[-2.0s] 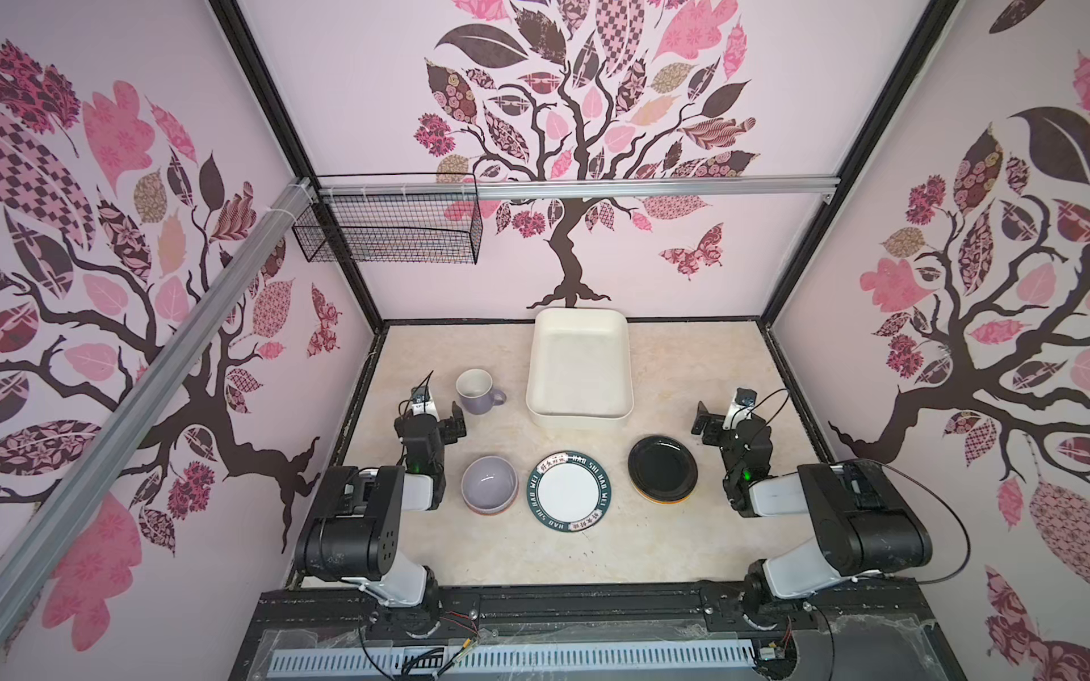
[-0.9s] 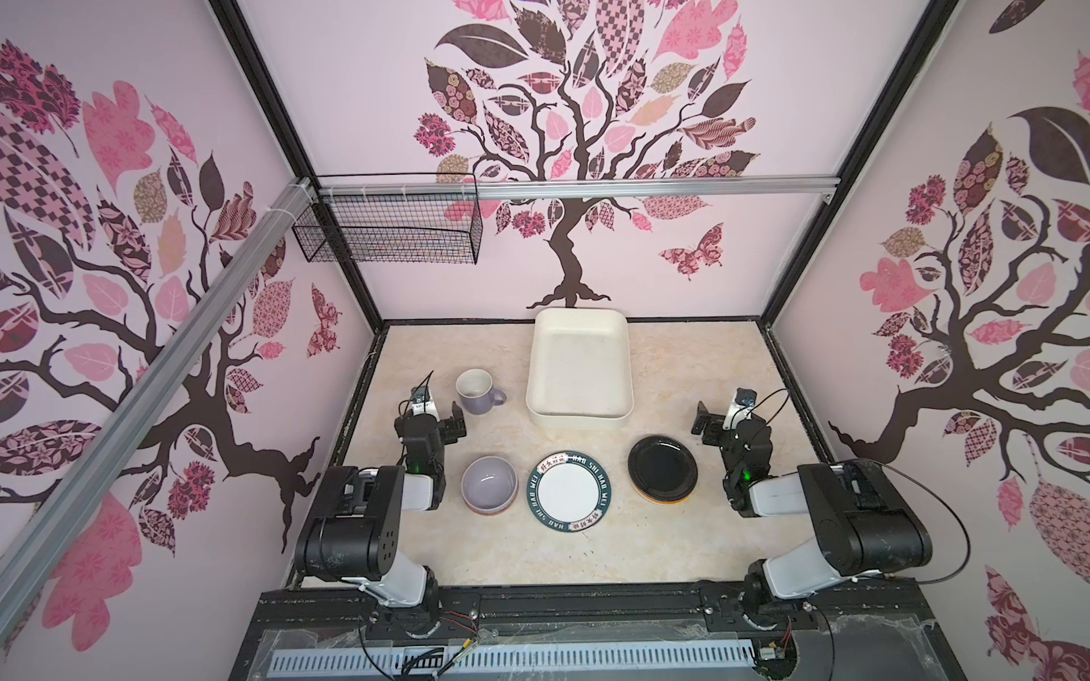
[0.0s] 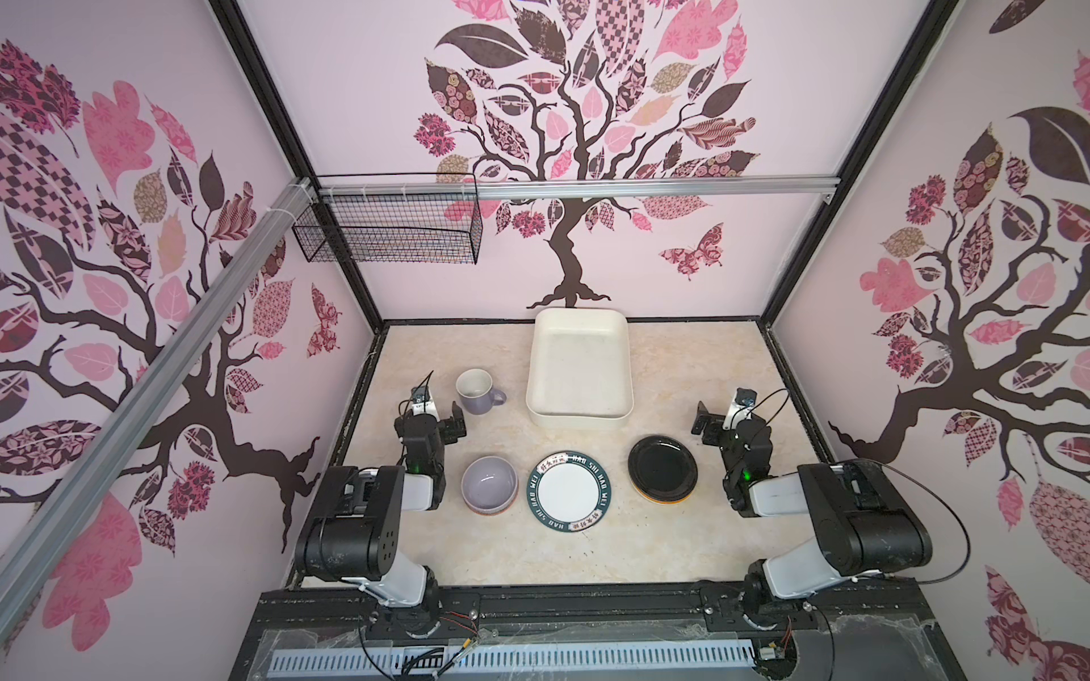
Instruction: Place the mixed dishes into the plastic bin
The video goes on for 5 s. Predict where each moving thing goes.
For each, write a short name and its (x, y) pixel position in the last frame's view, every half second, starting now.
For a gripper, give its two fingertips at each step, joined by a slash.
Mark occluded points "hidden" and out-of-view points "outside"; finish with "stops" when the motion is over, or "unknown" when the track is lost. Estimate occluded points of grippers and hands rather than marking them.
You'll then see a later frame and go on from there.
robot's left gripper: (412, 410)/(453, 403) (412, 410)/(453, 403) (412, 410)/(453, 403) (413, 410)/(454, 403) (414, 411)/(455, 405) (419, 400)/(459, 397) (470, 391)/(513, 398) (496, 409)/(543, 419) (478, 432)/(523, 434) (471, 445)/(512, 440) (426, 472)/(469, 454)
robot's right gripper: (699, 403)/(740, 409) (699, 403)/(740, 409) (699, 403)/(740, 409) (699, 403)/(740, 409) (699, 403)/(740, 409) (706, 394)/(747, 404) (683, 356)/(717, 367) (618, 427)/(646, 427) (628, 440)/(658, 442) (605, 454)/(635, 450) (529, 470)/(555, 459)

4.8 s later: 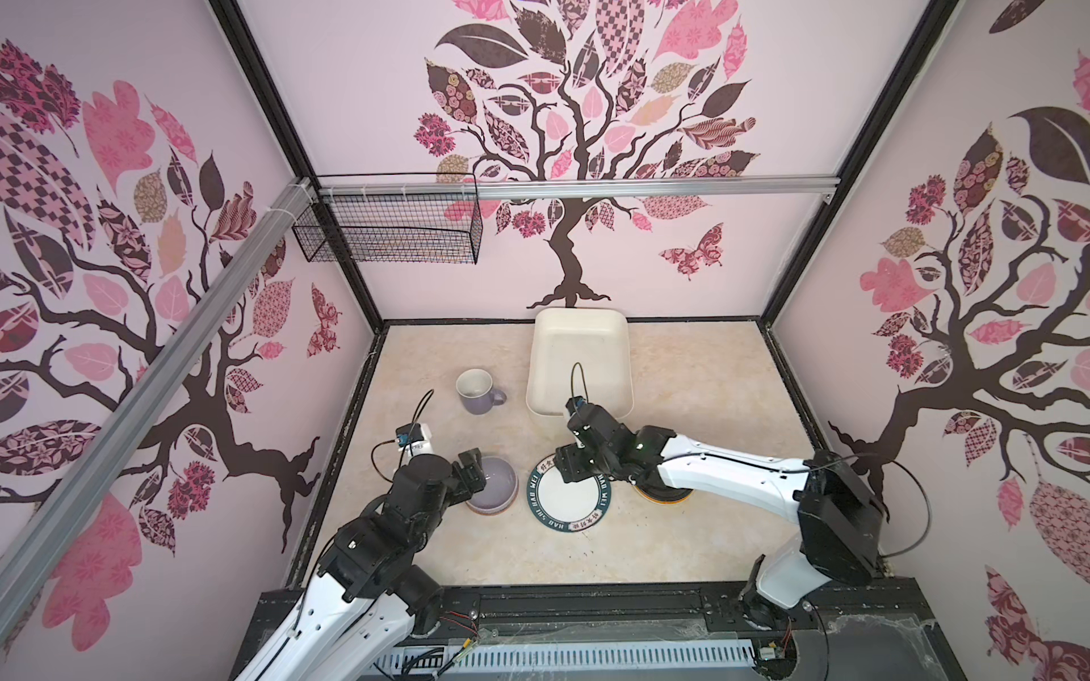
purple bowl: (489, 482) (489, 482) (489, 482) (489, 482) (489, 481) (490, 479) (492, 469) (494, 458) (542, 381) (599, 335) (598, 341)
robot's left gripper: (437, 467)/(479, 453) (426, 476)/(470, 457) (424, 475)/(468, 457) (427, 473)/(472, 456) (418, 458)/(467, 444) (414, 462)/(464, 449) (413, 456)/(464, 445) (420, 455)/(471, 447) (442, 443)/(491, 437) (494, 423)/(539, 422) (501, 410)/(541, 406)
robot's right gripper: (554, 463)/(580, 454) (504, 482)/(529, 468) (507, 484)/(517, 478) (503, 477)/(514, 471) (510, 468)/(514, 466) (512, 467)/(514, 466) (514, 461)/(516, 460) (517, 447)/(519, 446) (567, 377)/(569, 377) (616, 337)/(618, 338) (614, 347)/(617, 347)

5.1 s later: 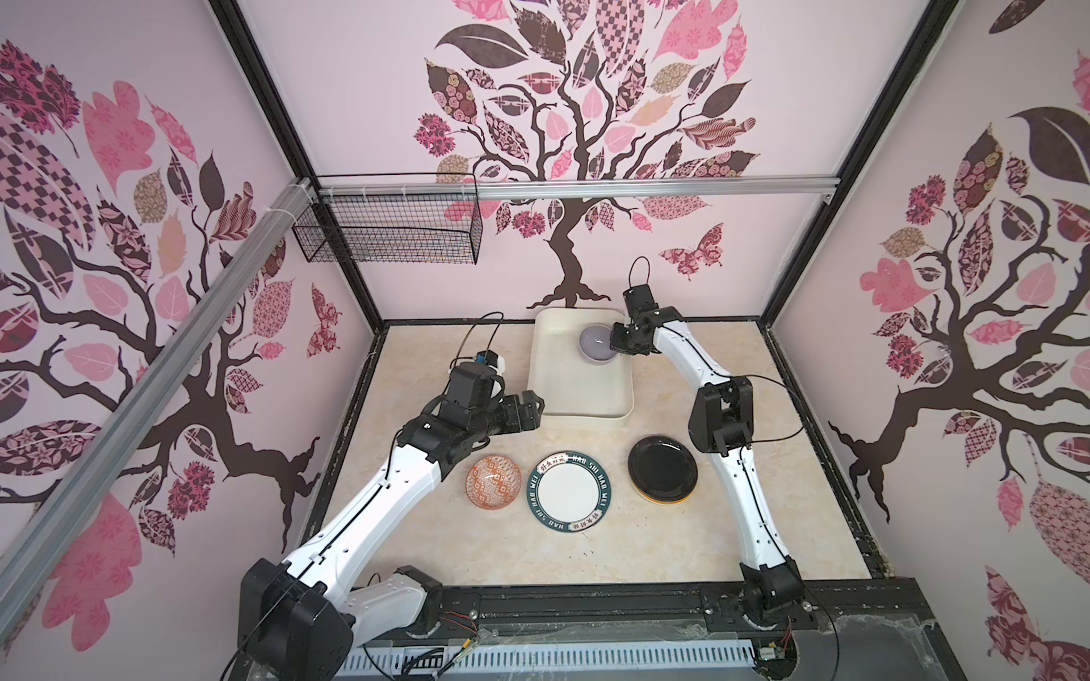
orange patterned bowl: (494, 482) (494, 482) (494, 482) (494, 482) (494, 482) (493, 482) (491, 480) (504, 473) (514, 458) (551, 402) (581, 342)
robot's left gripper: (503, 409)/(543, 404) (507, 411)/(546, 407) (500, 414)/(540, 410) (463, 448)/(505, 440) (440, 469)/(484, 458) (436, 472)/(480, 460) (437, 470)/(483, 459) (443, 463)/(488, 453) (447, 457)/(492, 448) (464, 445)/(508, 438) (499, 417)/(538, 411)
robot's right gripper: (615, 345)/(617, 346) (606, 342)/(617, 344) (601, 324)/(620, 326) (548, 411)/(569, 406) (519, 471)/(540, 460) (499, 483)/(518, 473) (506, 486)/(514, 482) (516, 474)/(519, 473) (530, 456)/(533, 455) (568, 396)/(571, 396) (603, 333)/(606, 333)

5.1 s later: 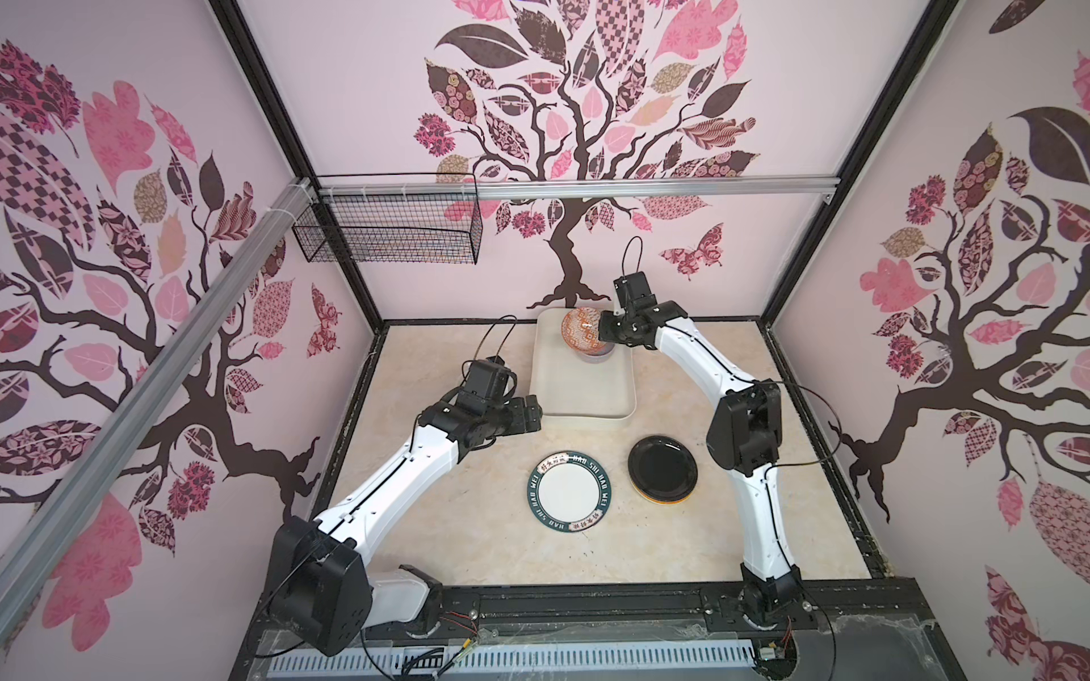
robot's left gripper: (502, 417)/(540, 412) (503, 416)/(542, 410) (504, 415)/(542, 410) (506, 415)/(544, 410) (496, 430)/(534, 425) (509, 494)/(527, 492) (514, 501)/(521, 500) (522, 494)/(527, 494) (527, 496)/(529, 496) (532, 493)/(533, 493) (532, 491)/(535, 491)
robot's right gripper: (602, 329)/(605, 330) (607, 335)/(610, 335) (608, 337)/(616, 338) (601, 344)/(617, 348) (619, 335)/(641, 339) (605, 452)/(624, 450) (611, 479)/(626, 478) (607, 483)/(621, 482) stops

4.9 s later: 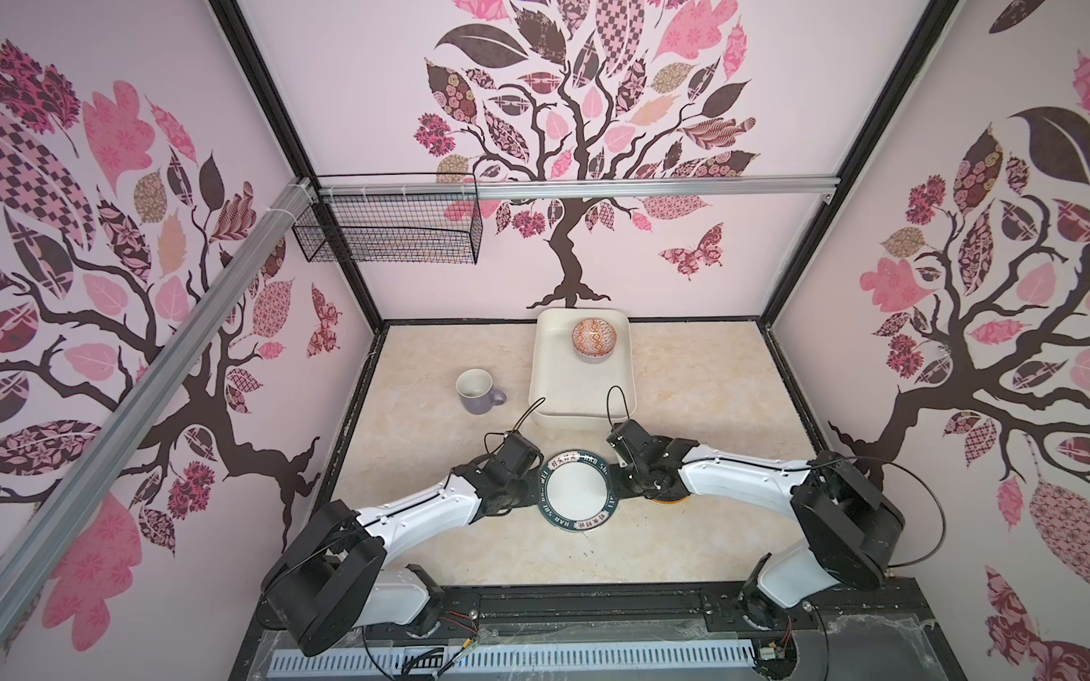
plate with wide green rim: (577, 490) (579, 489) (580, 489) (581, 489) (582, 489) (584, 488) (583, 484) (587, 482) (583, 459) (586, 413) (588, 386)
robot's left gripper: (532, 490)/(534, 490) (536, 491)/(540, 491) (539, 486)/(543, 486) (537, 489)/(545, 488) (541, 489)/(547, 489) (545, 490)/(549, 490) (544, 492)/(551, 492) (527, 474)/(564, 472) (504, 459)/(546, 455) (497, 438)/(541, 435) (495, 430)/(538, 427)
robot's right gripper: (606, 487)/(620, 486) (605, 487)/(621, 484) (604, 486)/(622, 483) (603, 486)/(622, 483) (604, 486)/(623, 483) (608, 483)/(622, 480) (607, 463)/(610, 462) (609, 463)/(612, 463) (611, 444)/(613, 444) (613, 390)/(615, 391) (614, 376)/(616, 376)

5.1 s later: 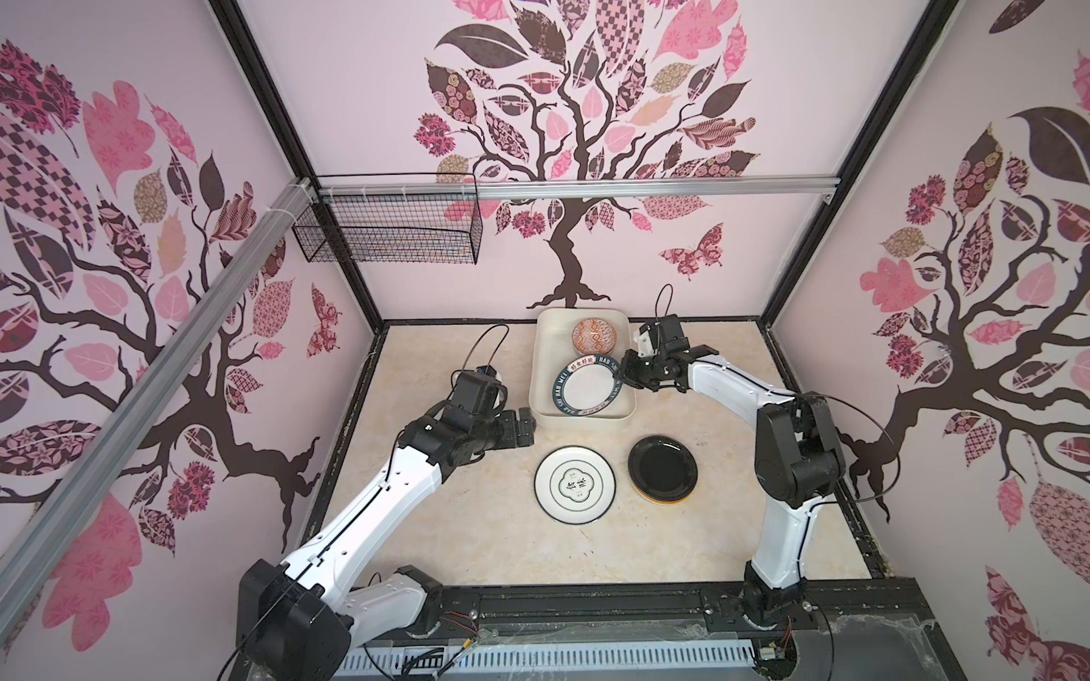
robot's left gripper: (492, 428)/(535, 425) (493, 427)/(534, 422) (495, 427)/(536, 423) (494, 440)/(535, 436) (509, 476)/(544, 472) (518, 488)/(536, 485) (523, 493)/(536, 491) (529, 492)/(538, 491) (531, 492)/(539, 491) (514, 486)/(548, 483) (498, 476)/(538, 472)
robot's right gripper: (612, 375)/(614, 376) (609, 382)/(611, 383) (606, 385)/(615, 389) (617, 389)/(631, 394) (605, 442)/(621, 443) (615, 489)/(632, 491) (608, 489)/(624, 491) (601, 489)/(617, 491) (600, 487)/(608, 489) (594, 481)/(597, 482) (603, 482)/(605, 482)

